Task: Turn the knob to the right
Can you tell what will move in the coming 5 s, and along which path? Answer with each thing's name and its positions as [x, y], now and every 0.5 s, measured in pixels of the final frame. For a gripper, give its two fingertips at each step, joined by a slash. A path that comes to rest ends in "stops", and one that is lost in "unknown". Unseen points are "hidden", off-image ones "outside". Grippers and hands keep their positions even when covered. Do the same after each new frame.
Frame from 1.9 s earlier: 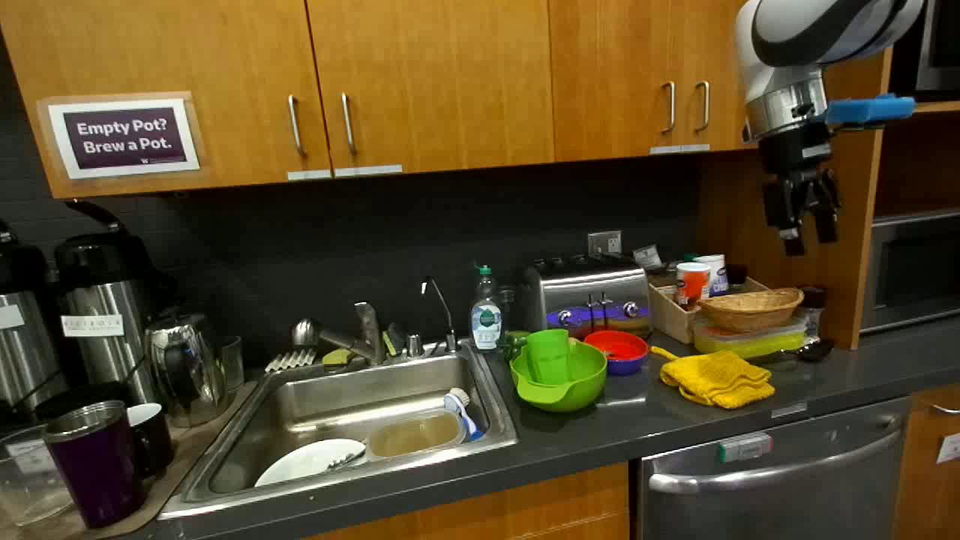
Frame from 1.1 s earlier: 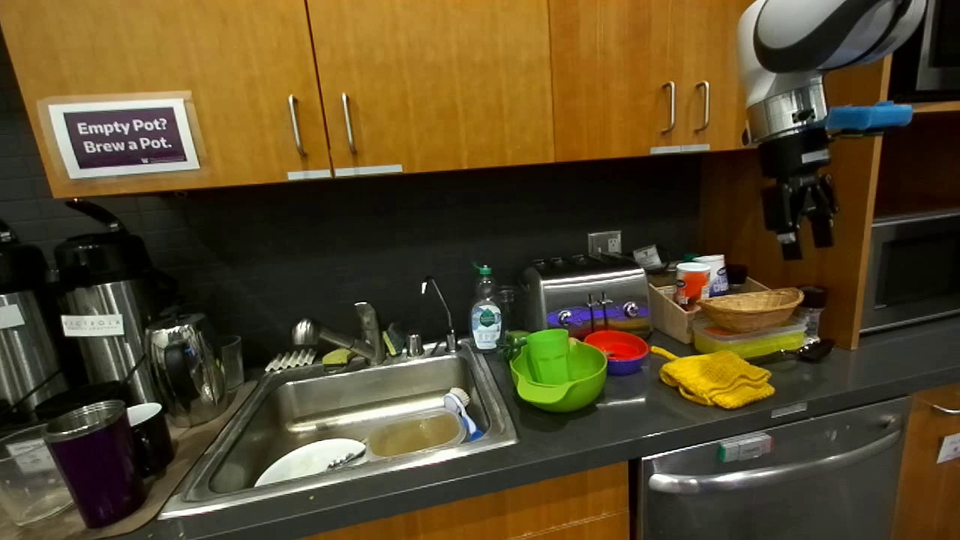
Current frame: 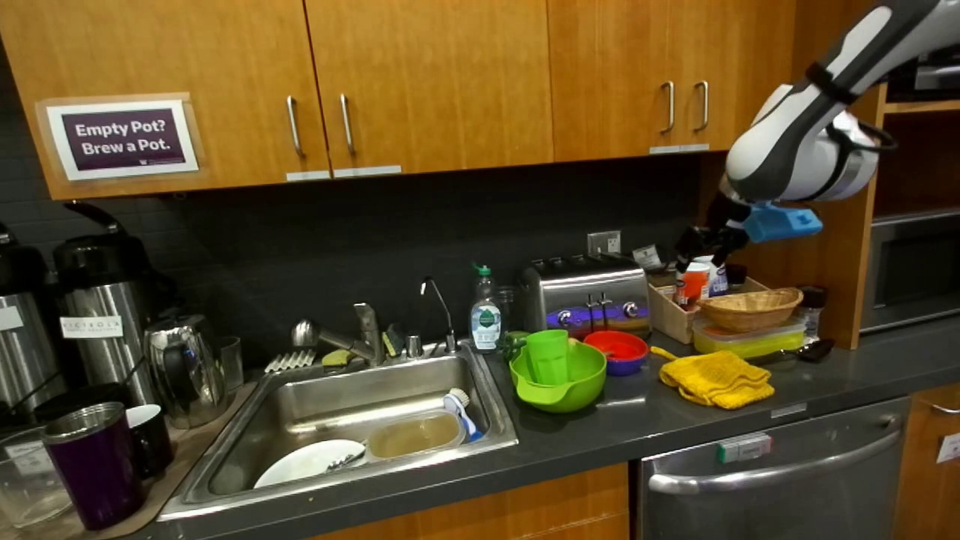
gripper: [713, 266]/[681, 271] [670, 280]/[638, 284] [667, 278]/[635, 281] [659, 273]/[626, 271] [658, 281]/[627, 273] [672, 292]/[644, 284] [660, 291]/[635, 286] [653, 293]/[628, 292] stops

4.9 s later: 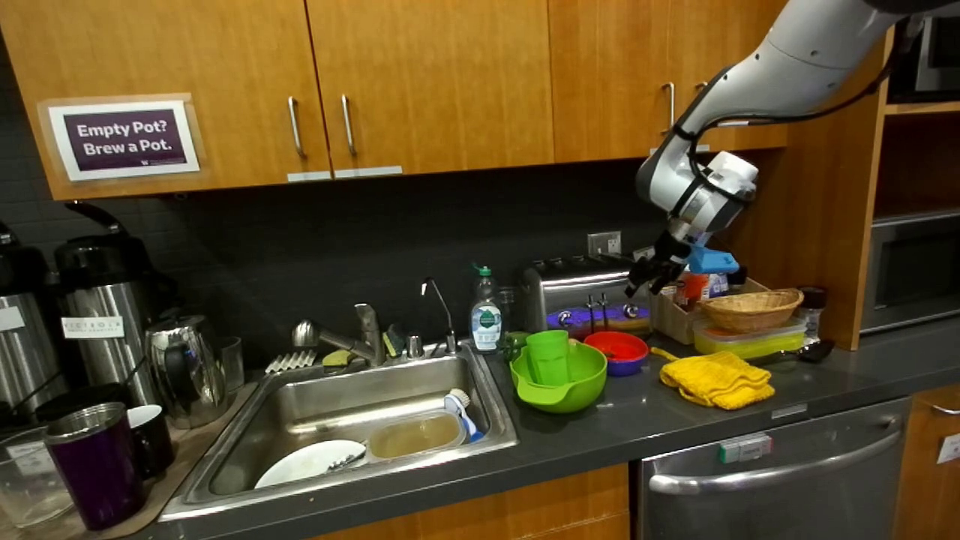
gripper: [652, 293]/[629, 295] [659, 296]/[634, 293] [648, 294]/[623, 284] [643, 302]/[618, 290] [643, 306]/[617, 294] [645, 309]/[620, 295] [646, 311]/[621, 298] [645, 314]/[620, 300] stops

